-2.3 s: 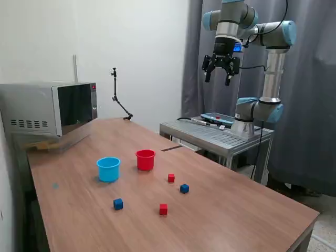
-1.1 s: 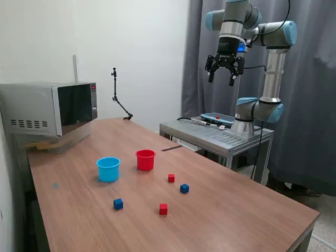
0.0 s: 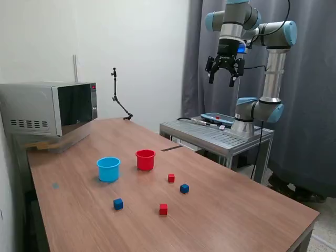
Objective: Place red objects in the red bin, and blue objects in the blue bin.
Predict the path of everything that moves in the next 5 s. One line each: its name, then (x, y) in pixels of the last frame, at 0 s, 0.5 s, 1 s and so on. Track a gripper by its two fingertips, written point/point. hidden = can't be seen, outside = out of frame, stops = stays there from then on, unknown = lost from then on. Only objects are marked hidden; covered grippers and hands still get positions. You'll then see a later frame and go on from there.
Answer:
robot gripper: (211, 83)/(231, 87) (211, 83)/(232, 87) (211, 83)/(232, 87) (210, 83)/(230, 87) (206, 83)/(226, 87) (189, 86)/(210, 90) (170, 100)/(192, 106) (155, 119)/(178, 126) (143, 136)/(166, 145) (135, 154)/(156, 164) (127, 165)/(143, 176)

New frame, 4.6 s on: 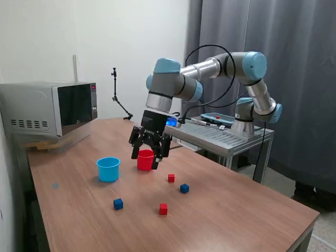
robot gripper: (134, 158)/(154, 169) (125, 167)/(140, 178) (117, 174)/(130, 186) (115, 181)/(127, 193) (115, 185)/(126, 198) (115, 188)/(127, 201) (117, 192)/(129, 204) (116, 193)/(129, 205) (116, 194)/(128, 207) stops

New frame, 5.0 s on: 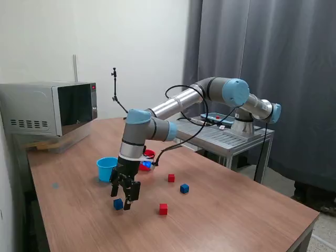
blue cube: (118, 204) (118, 204) (118, 204) (118, 204) (118, 204) (117, 202) (114, 185) (111, 156) (110, 151) (109, 150) (109, 153)
robot gripper: (114, 196)/(127, 209) (113, 196)/(125, 209) (113, 197)/(125, 210) (113, 198)/(124, 210) (115, 202)/(121, 210) (115, 201)/(119, 207) (112, 185)/(116, 191) (109, 157)/(111, 162) (108, 152)/(110, 156) (108, 150)/(109, 155) (108, 154)/(109, 158)

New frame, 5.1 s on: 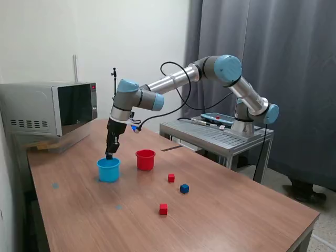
robot gripper: (108, 154)/(109, 159) (108, 148)/(110, 159) (119, 130)/(123, 139) (140, 134)/(148, 142) (159, 146)/(171, 153) (172, 155)/(187, 162) (180, 159)/(197, 166) (183, 166)/(201, 172) (181, 173)/(200, 179) (181, 179)/(199, 185) (180, 182)/(199, 189)

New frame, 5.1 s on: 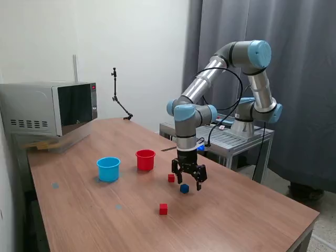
blue cube: (184, 188) (184, 188) (184, 188) (184, 188) (184, 188) (184, 188) (184, 188) (184, 188) (183, 188) (180, 182) (171, 169)
robot gripper: (180, 183)/(198, 190) (178, 183)/(196, 190) (176, 182)/(194, 190) (175, 182)/(193, 190) (175, 183)/(193, 190) (175, 184)/(193, 191) (175, 186)/(193, 193) (177, 188)/(190, 194) (179, 189)/(187, 193) (177, 183)/(183, 186) (168, 171)/(174, 174)

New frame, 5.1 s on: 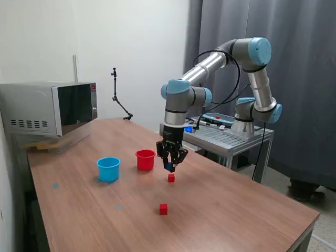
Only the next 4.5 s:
blue cube: (170, 166) (153, 159) (136, 152) (123, 149) (118, 151) (116, 154) (114, 153) hidden hidden hidden
robot gripper: (166, 168)/(172, 171) (150, 161)/(155, 164) (134, 154)/(138, 157) (121, 150)/(125, 154) (115, 152)/(119, 155) (114, 154)/(117, 158) (112, 154)/(115, 158) (110, 151)/(115, 157) (109, 148)/(115, 156) (108, 146)/(115, 155)

